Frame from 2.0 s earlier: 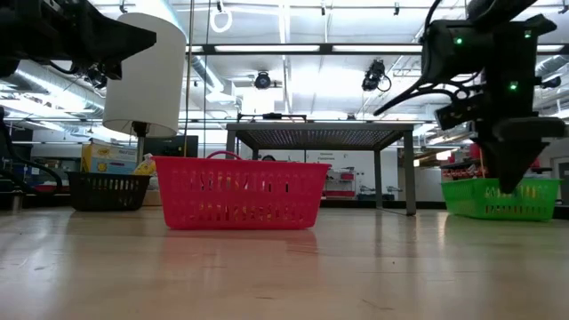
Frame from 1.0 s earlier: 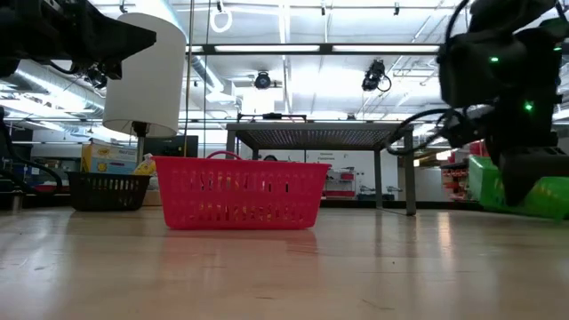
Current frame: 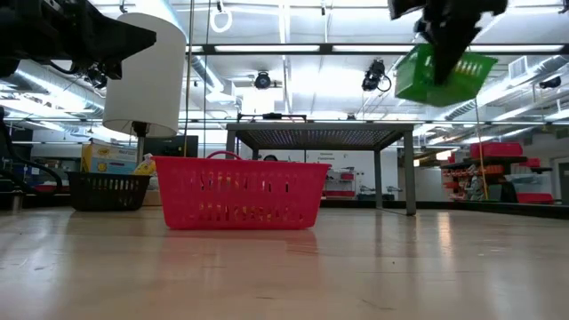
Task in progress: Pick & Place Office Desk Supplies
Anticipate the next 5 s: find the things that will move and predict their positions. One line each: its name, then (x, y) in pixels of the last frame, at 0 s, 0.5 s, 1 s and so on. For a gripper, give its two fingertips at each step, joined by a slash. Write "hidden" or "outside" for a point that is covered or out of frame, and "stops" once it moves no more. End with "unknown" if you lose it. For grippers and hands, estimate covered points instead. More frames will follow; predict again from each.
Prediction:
green plastic basket: (444, 76) (406, 97) (382, 107) (377, 108) stops
red plastic basket: (241, 193) (241, 193) (241, 193) (241, 193) (241, 193) (241, 193) (241, 193) (241, 193) (241, 193) (241, 193) (221, 193)
robot's right gripper: (438, 83)/(437, 83) (406, 115)/(405, 115) (379, 115)/(378, 115) (375, 120)/(374, 120) (374, 120)/(372, 121) (372, 120)/(367, 120) (358, 93)/(353, 93) (337, 33)/(322, 47) (331, 144)/(331, 144) (339, 184)/(338, 184) (311, 159)/(310, 159)

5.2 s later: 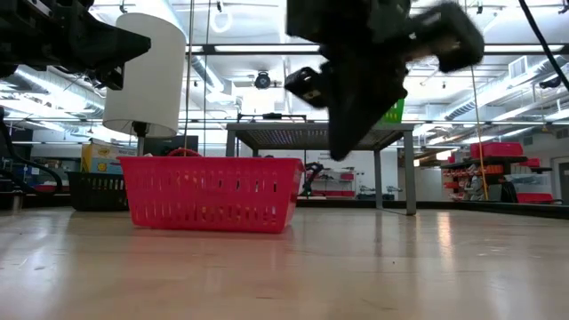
red plastic basket: (212, 193) (212, 193) (212, 193) (212, 193) (227, 178) (249, 153) (273, 126) (297, 99) (306, 97) (310, 101) (310, 104)
robot's right gripper: (335, 157)/(335, 157) (322, 145)/(302, 138) (319, 181)/(288, 168) (305, 197)/(278, 185) (298, 188)/(296, 188) (332, 166)/(331, 165) (310, 65)/(309, 64) (314, 84)/(314, 84) (322, 96)/(322, 96) (323, 100)/(323, 99) (320, 101)/(319, 101)

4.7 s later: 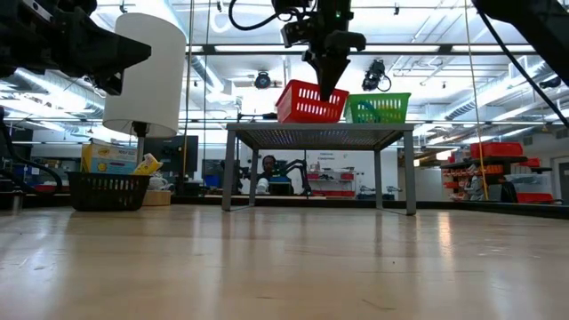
robot's right gripper: (323, 101)/(323, 101) (318, 101)/(315, 101) (316, 97)/(312, 96) (282, 83)/(280, 82) (264, 90)/(264, 90) (274, 110)/(274, 110) (265, 98)/(265, 98) (306, 97)/(302, 96) (319, 101)/(313, 99) (324, 105)/(321, 104) (322, 104)/(321, 104)

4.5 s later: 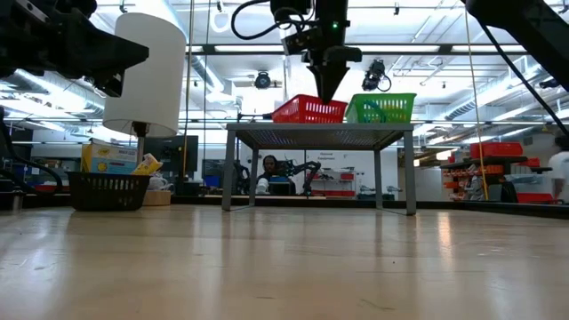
robot's left gripper: (148, 51)/(148, 51) (149, 51)/(148, 51) (149, 51)/(148, 51) (148, 51)/(148, 51) (142, 19)/(133, 10) (139, 82)/(135, 78) (111, 173)/(111, 177) (108, 193)/(107, 196) (114, 194)/(114, 194) (122, 149)/(119, 158) (124, 166)/(121, 177)
robot's right gripper: (324, 105)/(321, 104) (322, 104)/(321, 104) (318, 99)/(317, 99) (317, 94)/(315, 92) (308, 82)/(301, 78) (298, 56)/(288, 57) (333, 114)/(318, 112) (351, 132)/(333, 130) (356, 131)/(337, 131) (365, 130)/(344, 132) (367, 129)/(346, 131)

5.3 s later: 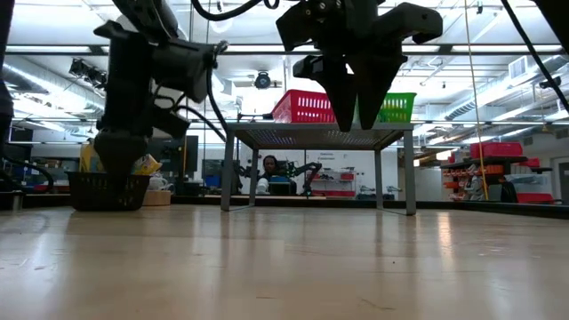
black plastic basket with supplies: (108, 190) (114, 190) (120, 190) stops
robot's left gripper: (122, 179)/(118, 192) (129, 194)/(128, 200) (129, 205)/(128, 206) (135, 177)/(113, 183) (182, 89)/(157, 98) outside outside outside outside stops
robot's right gripper: (367, 129)/(346, 131) (369, 129)/(347, 131) (369, 129)/(348, 131) (366, 129)/(345, 131) (353, 125)/(332, 130) (341, 117)/(318, 124) (271, 70)/(250, 83) (132, 72)/(134, 87) (110, 138)/(115, 140) (109, 159)/(116, 158) (122, 187)/(127, 181)

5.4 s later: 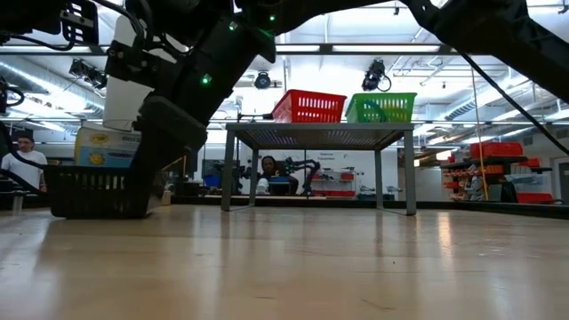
red plastic basket: (309, 108) (309, 108) (309, 108) (309, 108) (309, 108) (309, 108) (309, 108) (313, 108) (318, 108) stops
black plastic basket with supplies: (105, 190) (116, 189) (138, 179) (161, 138) (195, 104) (228, 96) (239, 99) (250, 101) (259, 104) stops
robot's right gripper: (124, 184)/(125, 184) (142, 180)/(142, 179) (165, 161)/(165, 160) (178, 124)/(178, 123) (208, 77)/(209, 77) (241, 78)/(241, 78) (254, 89)/(254, 89) (267, 92)/(267, 92) (271, 96)/(271, 96) (268, 96)/(269, 94) (254, 4)/(256, 10)

